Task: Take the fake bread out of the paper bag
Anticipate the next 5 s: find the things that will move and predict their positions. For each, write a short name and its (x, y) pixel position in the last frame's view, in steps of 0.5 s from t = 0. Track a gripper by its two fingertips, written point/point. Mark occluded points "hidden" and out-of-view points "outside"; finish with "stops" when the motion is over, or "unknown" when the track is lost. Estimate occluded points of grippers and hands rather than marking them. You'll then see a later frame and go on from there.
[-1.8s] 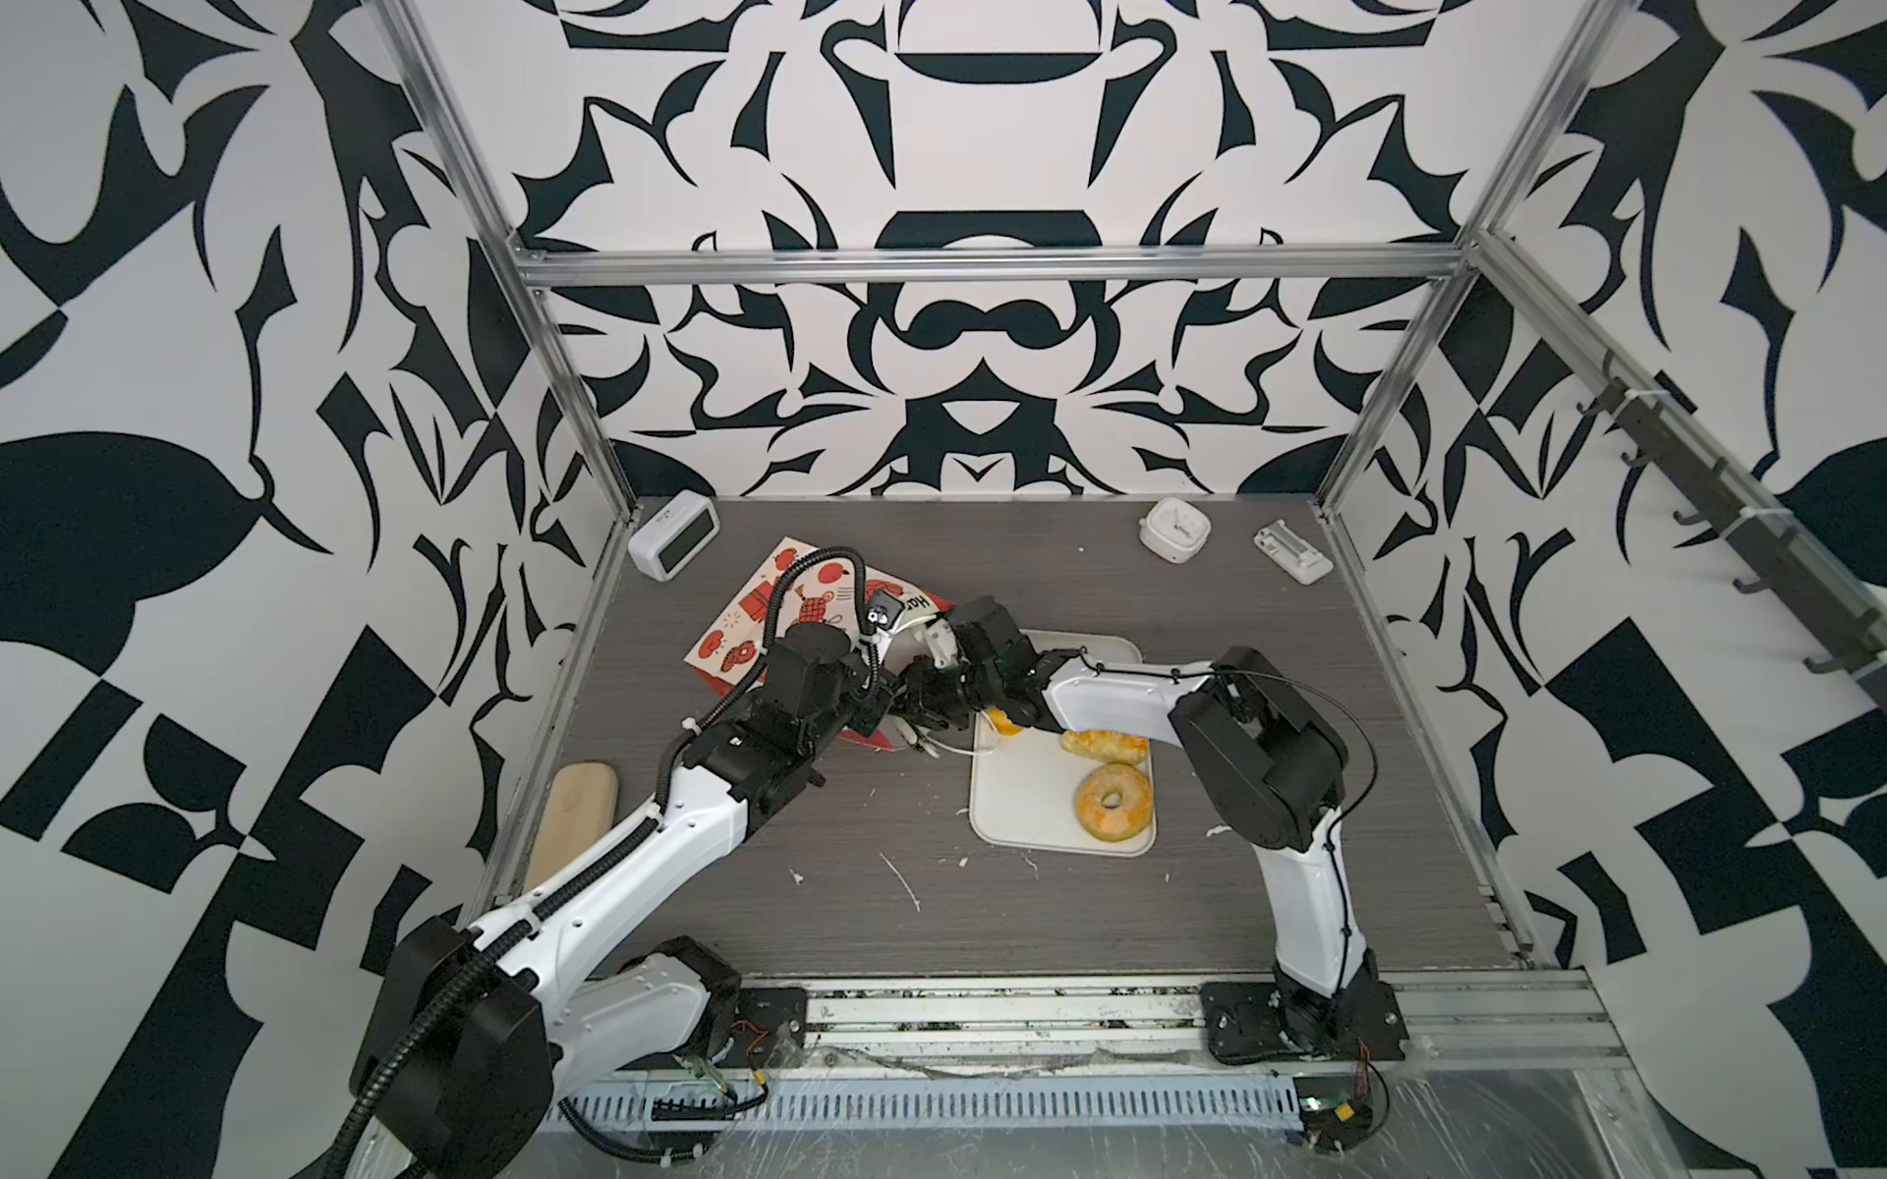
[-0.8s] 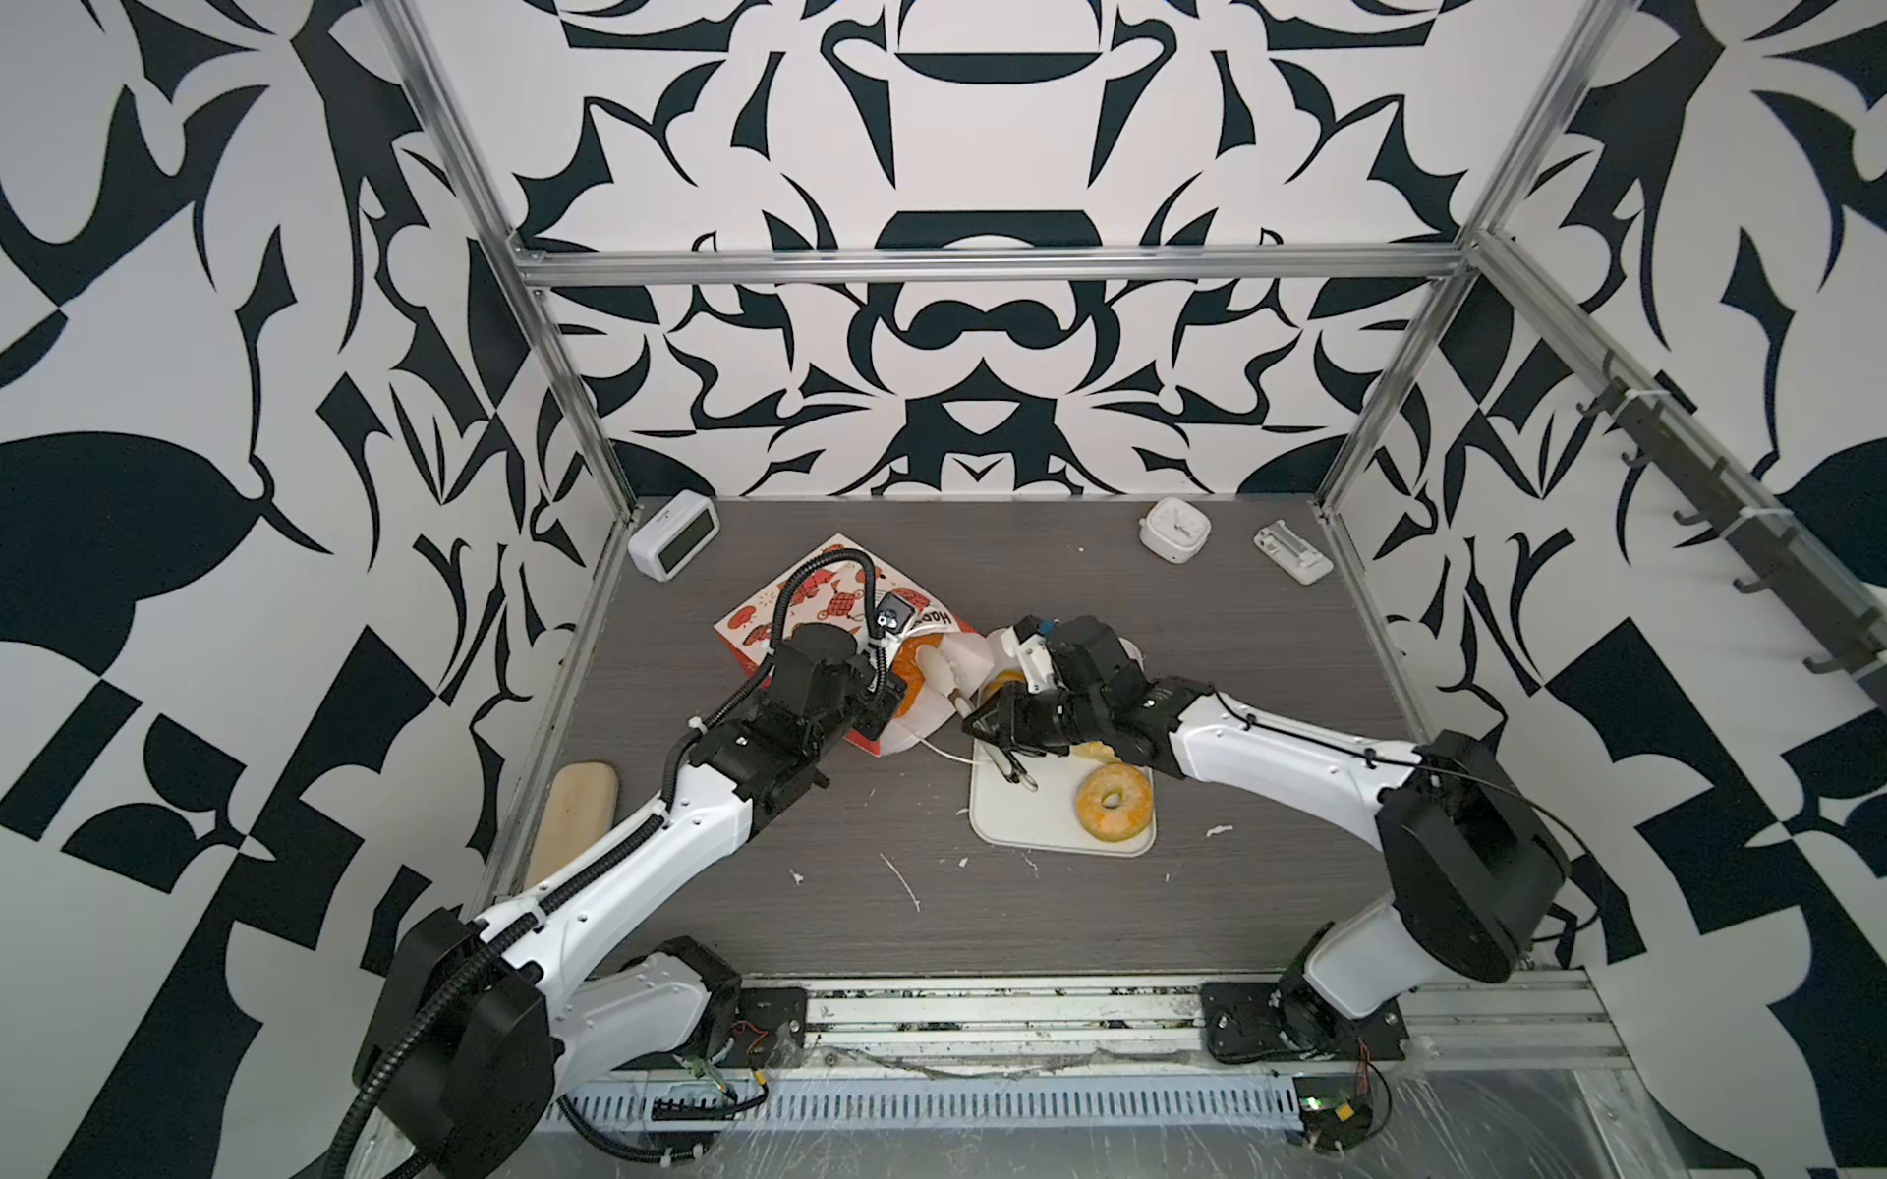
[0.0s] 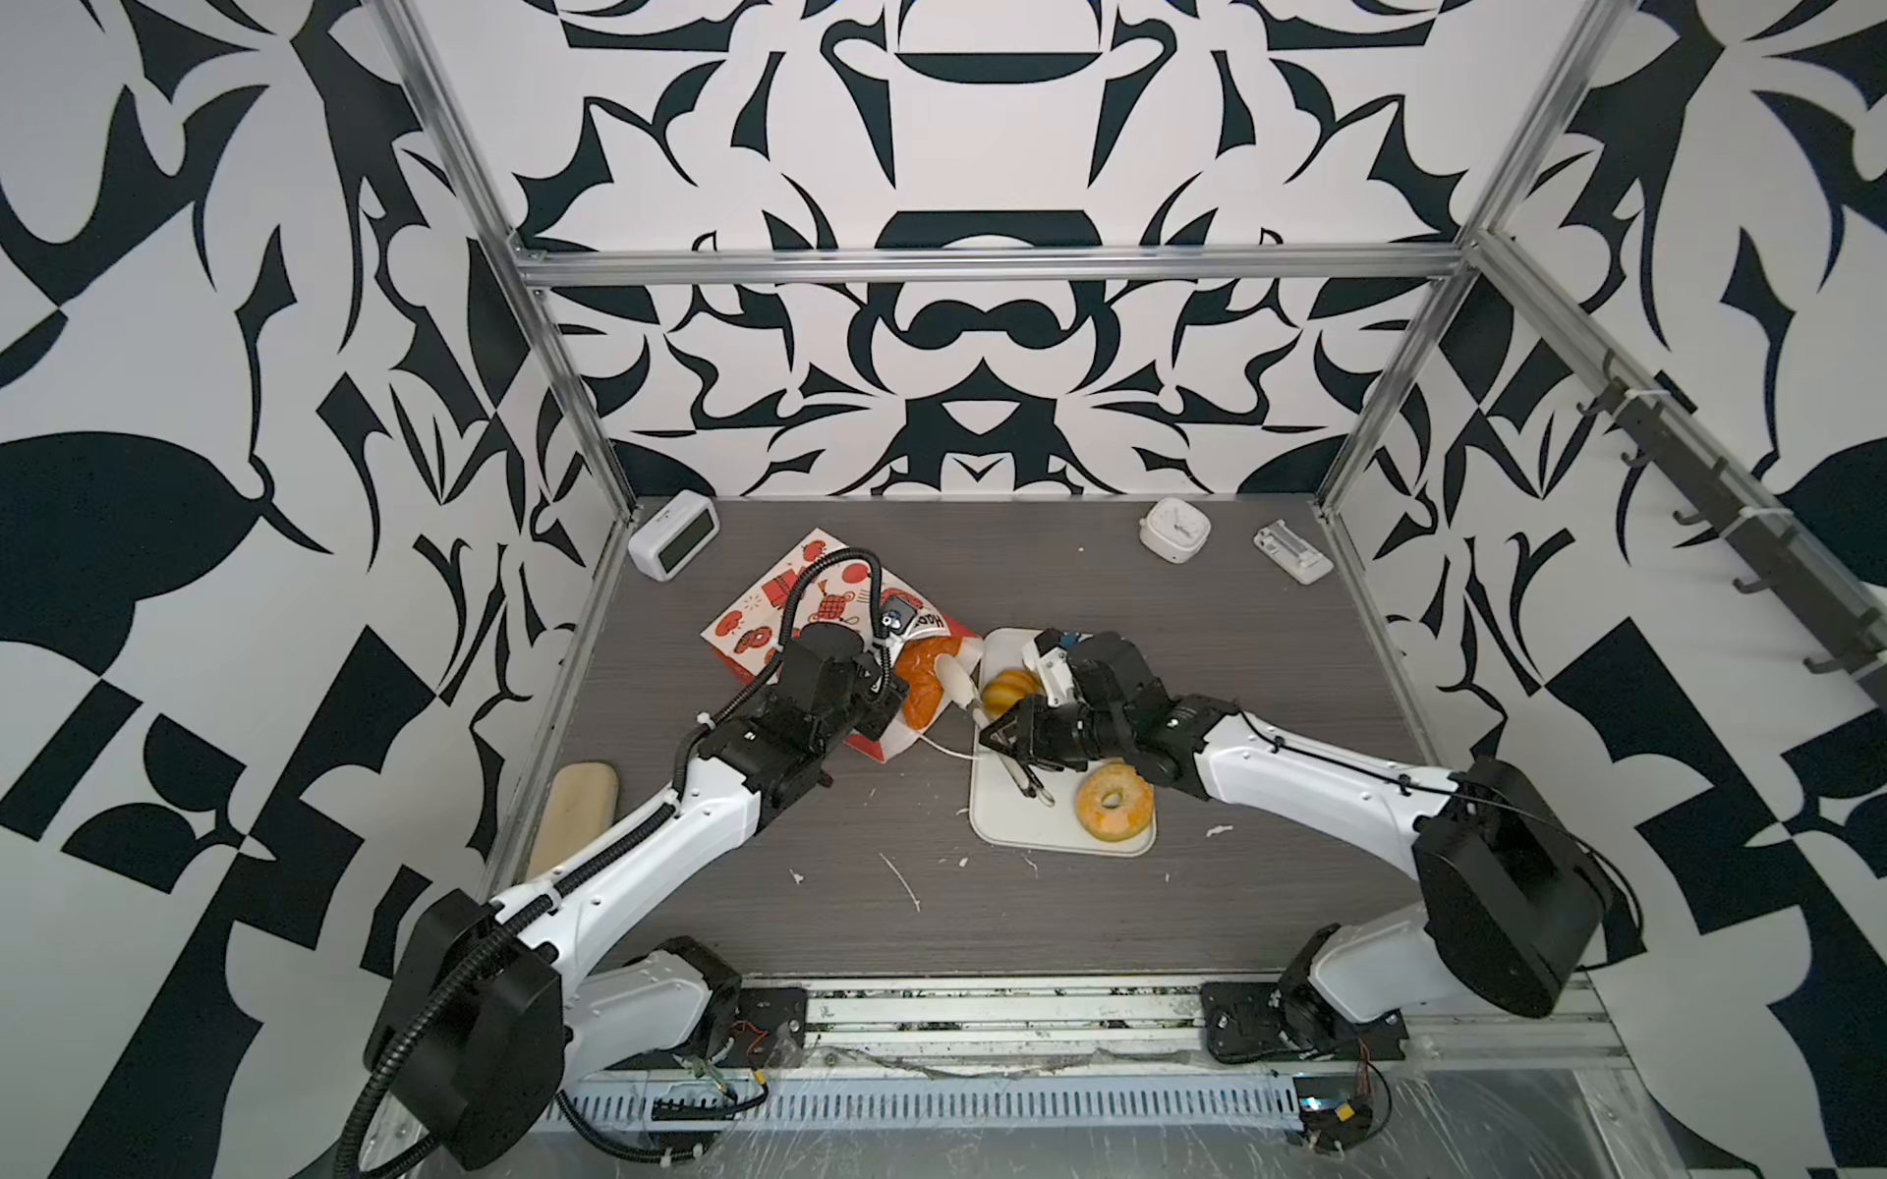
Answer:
red and white paper bag: (837, 640) (829, 643) (824, 643) (820, 643) (814, 643) (812, 645) (809, 646) (808, 646) (826, 642) (870, 632) (910, 603)
orange triangular bread: (923, 678) (926, 681) (958, 723) (1011, 760) (1026, 787) stops
white-tipped metal tongs: (1000, 722) (1002, 728) (1049, 777) (1106, 822) (1114, 840) (1119, 834) (1126, 824) (1176, 787) (1225, 753) stops
robot's left gripper: (885, 654)/(888, 656) (885, 646)/(888, 647) (879, 633)/(882, 634) (872, 625)/(876, 626) (866, 621)/(869, 622) (865, 622)/(868, 624) (863, 628)/(867, 630) (863, 628)/(866, 629) (854, 614)/(857, 615) (850, 590)/(854, 591) (861, 564)/(866, 565)
robot's right gripper: (983, 737)/(994, 740) (990, 746)/(1001, 750) (1038, 790)/(1049, 792) (1098, 838)/(1110, 839) (1104, 856)/(1118, 856) (1105, 850)/(1119, 850) (1110, 842)/(1135, 842) (1148, 805)/(1174, 803) (1217, 754)/(1244, 756) (1218, 750)/(1259, 761) (1217, 709)/(1288, 737)

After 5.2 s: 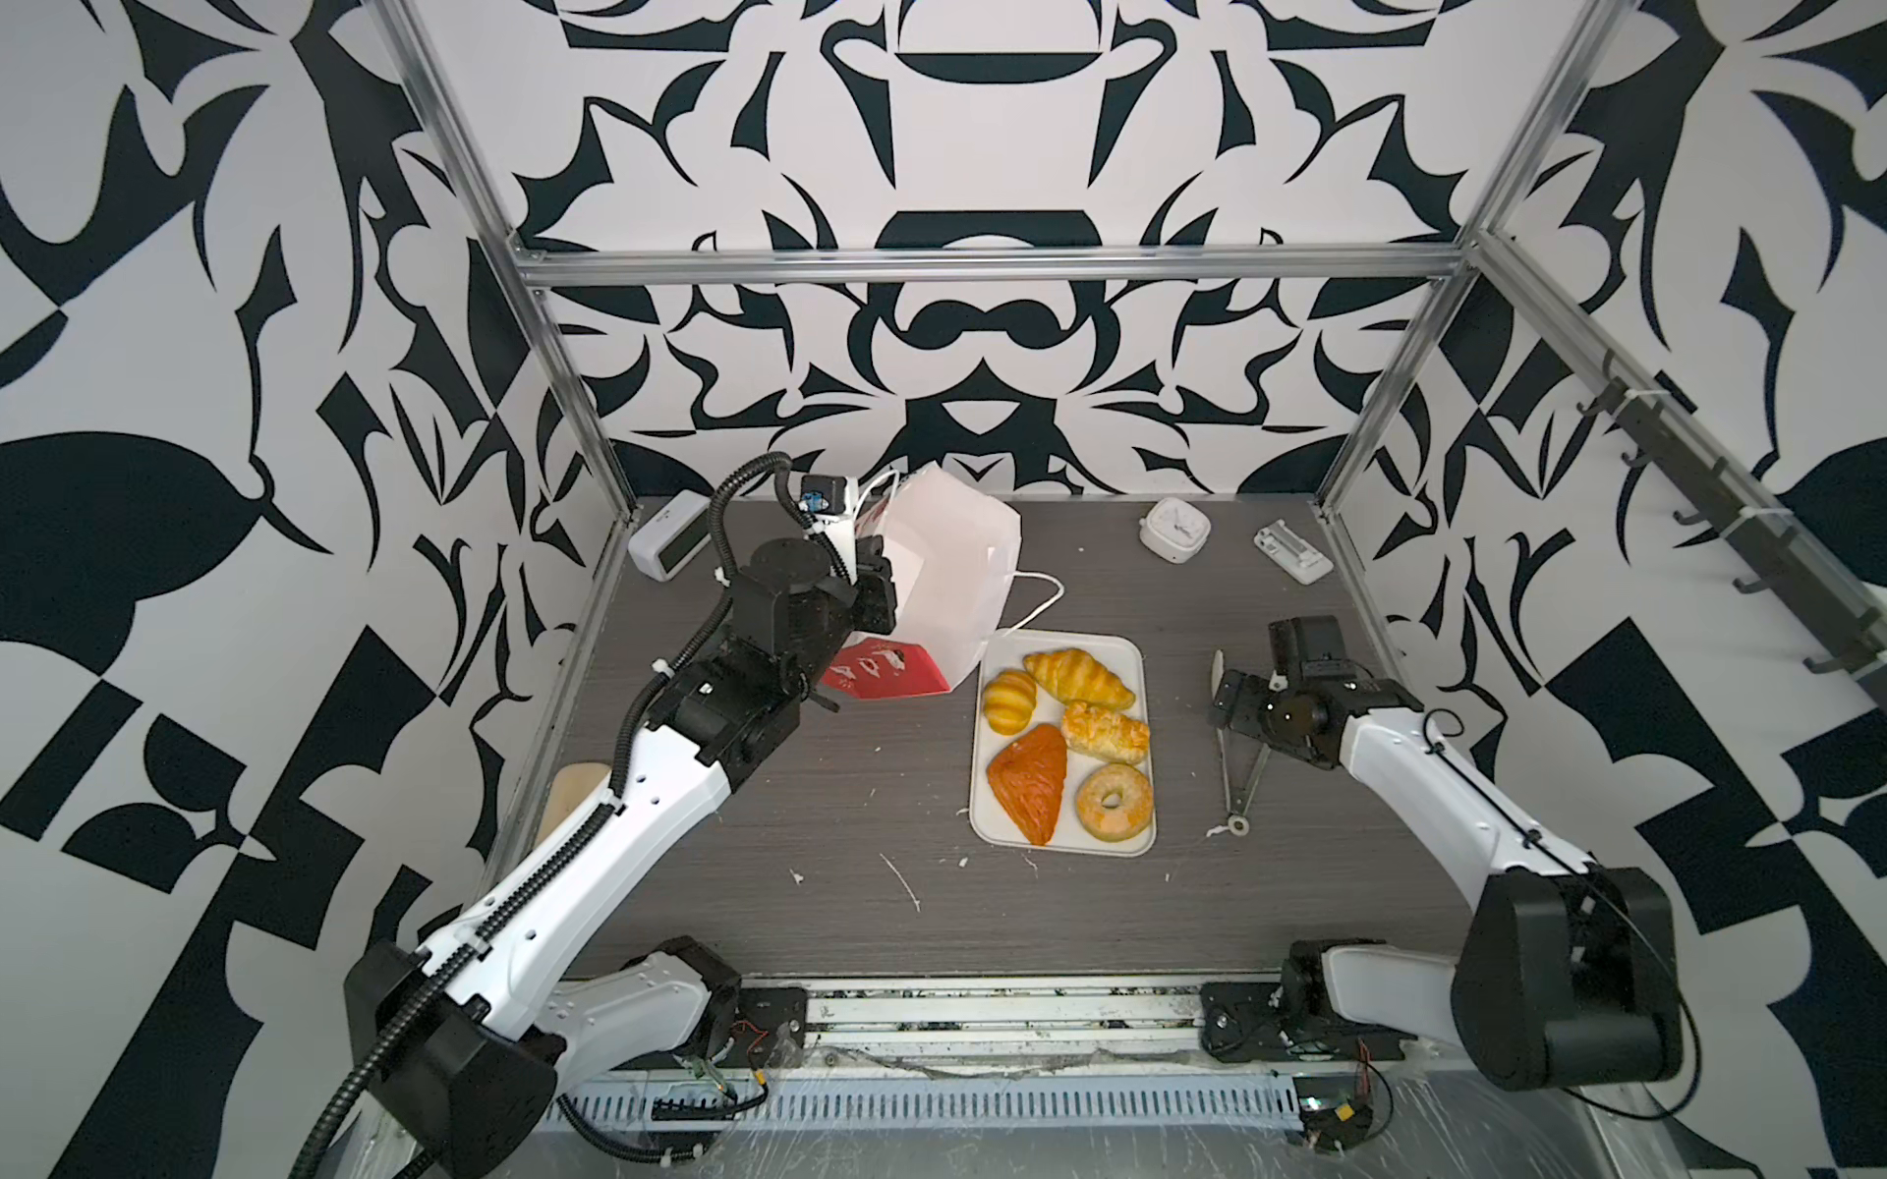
red and white paper bag: (926, 587) (956, 599) (933, 592) (902, 583) (887, 582) (874, 585) stops
robot's left gripper: (877, 541)/(882, 541) (914, 544)/(918, 544) (905, 536)/(908, 535) (874, 528)/(880, 527) (819, 521)/(844, 516) (793, 531)/(859, 517) (730, 509)/(810, 496) (632, 659)/(724, 640) (660, 694)/(737, 677) stops
robot's right gripper: (1221, 708)/(1293, 736) (1214, 721)/(1286, 749) (1207, 722)/(1278, 749) (1205, 722)/(1276, 749) (1202, 728)/(1271, 755) (1201, 726)/(1270, 753) (1204, 724)/(1274, 752) (1238, 688)/(1317, 711) (1222, 671)/(1303, 684) (1201, 684)/(1278, 688) (1198, 680)/(1273, 685)

